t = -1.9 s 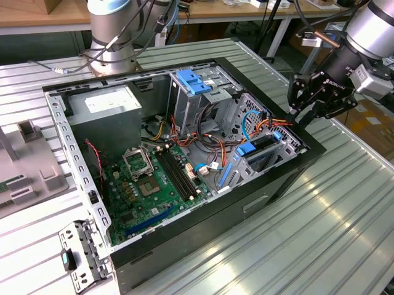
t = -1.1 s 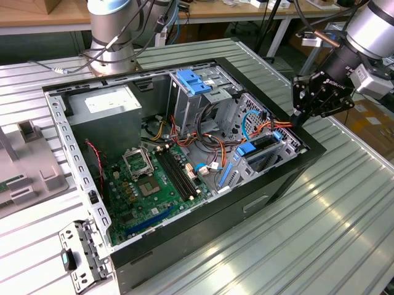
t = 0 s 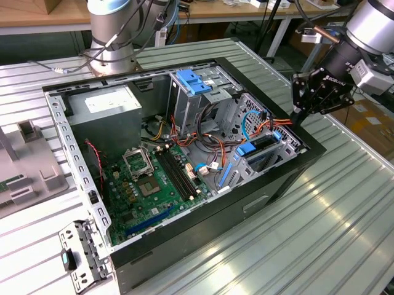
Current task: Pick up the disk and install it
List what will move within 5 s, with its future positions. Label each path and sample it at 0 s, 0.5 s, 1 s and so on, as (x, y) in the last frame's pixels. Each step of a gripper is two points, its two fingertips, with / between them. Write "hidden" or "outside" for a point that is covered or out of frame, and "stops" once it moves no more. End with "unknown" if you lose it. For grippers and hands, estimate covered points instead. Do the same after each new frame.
black SATA power connector: (294, 122) (292, 122) (291, 123) (290, 123) (288, 124) (285, 125) (281, 127) (277, 129) (274, 132) (272, 133) (270, 134)
gripper: (293, 118)/(296, 119) (293, 118)/(296, 119) (291, 118)/(294, 119) (289, 119)/(292, 120) (287, 120)/(291, 121) (285, 121)/(288, 122) (282, 122)/(285, 123) (277, 124)/(280, 126) (273, 128)/(277, 129) (272, 129)/(275, 130) (270, 131)/(273, 132)

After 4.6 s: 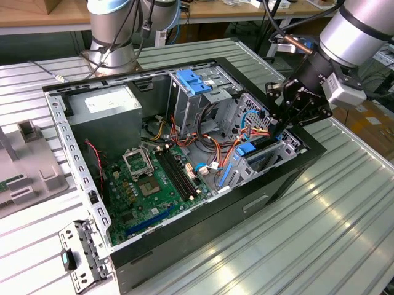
gripper: (272, 129)/(275, 130) (270, 131)/(273, 132) (269, 133)/(272, 134) (267, 135)/(271, 136) (266, 137)/(269, 138) (265, 138)/(268, 139) (264, 138)/(268, 139) (264, 138)/(268, 139) (266, 135)/(269, 136) (267, 132)/(270, 133) (267, 131)/(271, 133)

